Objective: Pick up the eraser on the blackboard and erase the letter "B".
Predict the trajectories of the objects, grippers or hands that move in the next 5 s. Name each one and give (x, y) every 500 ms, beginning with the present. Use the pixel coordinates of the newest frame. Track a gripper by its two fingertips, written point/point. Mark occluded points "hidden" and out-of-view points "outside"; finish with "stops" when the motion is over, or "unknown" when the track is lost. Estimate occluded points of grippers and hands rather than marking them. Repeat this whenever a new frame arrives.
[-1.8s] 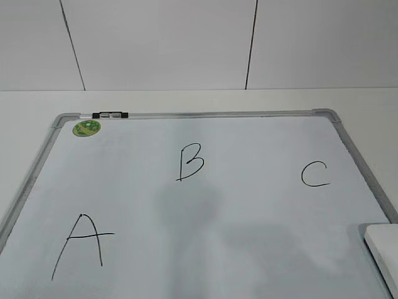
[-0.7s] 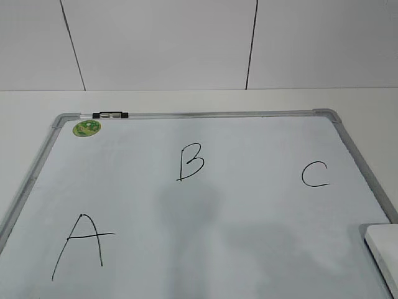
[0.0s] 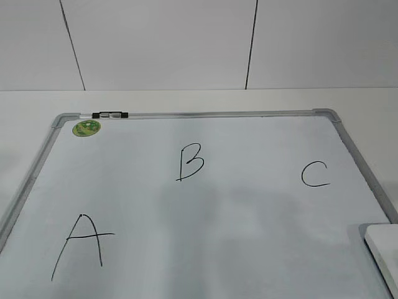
robot's left gripper: outside outside (19, 148)/(35, 148) (39, 163)/(53, 163) (46, 171)/(59, 172) (49, 173)/(60, 173) (55, 173)/(57, 173) stops
robot's right gripper: outside outside outside outside outside outside outside outside outside outside (390, 274)/outside

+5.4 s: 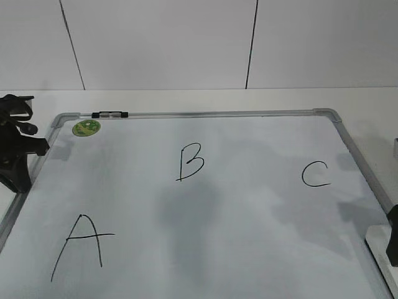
white board eraser: (397, 265) (397, 265) (397, 265) (397, 265) (397, 265) (389, 220) (377, 167) (274, 140) (250, 145) (226, 149) (199, 158)
robot's right gripper: (395, 264)/outside (391, 269)/outside (387, 281)/outside (388, 282)/outside (390, 282)/outside (394, 255)/outside (357, 173)/outside (251, 138)/(283, 131) (207, 145)/(235, 138) (204, 149)/(230, 141) (177, 162)/(204, 150)

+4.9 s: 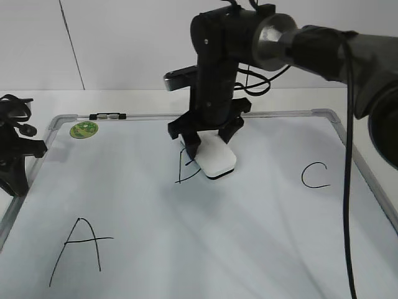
white board eraser: (208, 153) (171, 174) (208, 154) (219, 148) (166, 176) (177, 167) (214, 148) (240, 119) (337, 108) (359, 126) (363, 149)
robot's right gripper: (191, 155)/(218, 145) (150, 178)/(179, 162) (196, 151)/(222, 142) (214, 143)/(240, 136) (146, 178)/(174, 163) (155, 172)/(183, 159) (201, 146)/(228, 138) (213, 112)/(243, 103) (312, 107)/(349, 103) (361, 131)/outside (347, 158)/(385, 156)

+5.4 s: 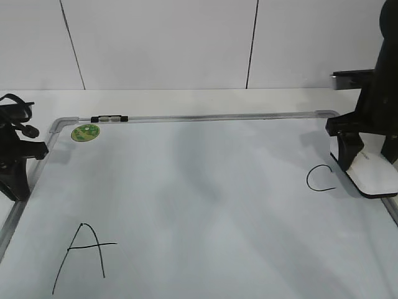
white board eraser: (366, 165) (363, 162) (362, 161) (362, 161) (361, 159) (363, 159) (368, 159) (365, 159) (363, 159) (361, 165) (360, 172)
robot's right gripper: (345, 168)/(382, 165) (342, 164)/(379, 161) (342, 164)/(377, 161) (342, 164)/(378, 161) (341, 162)/(376, 159) (340, 161)/(375, 158) (347, 161)/(383, 160) (342, 161)/(378, 161) (342, 161)/(378, 161) (341, 172)/(381, 172) (336, 136)/(372, 137)

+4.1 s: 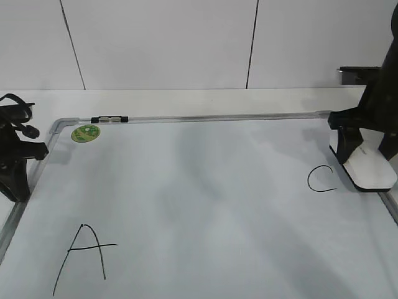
white board eraser: (363, 159) (361, 166) (360, 173) stops
robot's left gripper: (54, 182)/(55, 182) (54, 182)/(55, 182) (54, 182)/(55, 182) (54, 182)/(55, 182) (45, 151)/(59, 151) (11, 89)/(28, 89) outside outside outside outside outside
robot's right gripper: (342, 161)/(378, 161) (340, 168)/(380, 167) (336, 130)/(373, 131) (373, 84)/outside (389, 59)/outside outside outside outside outside outside outside

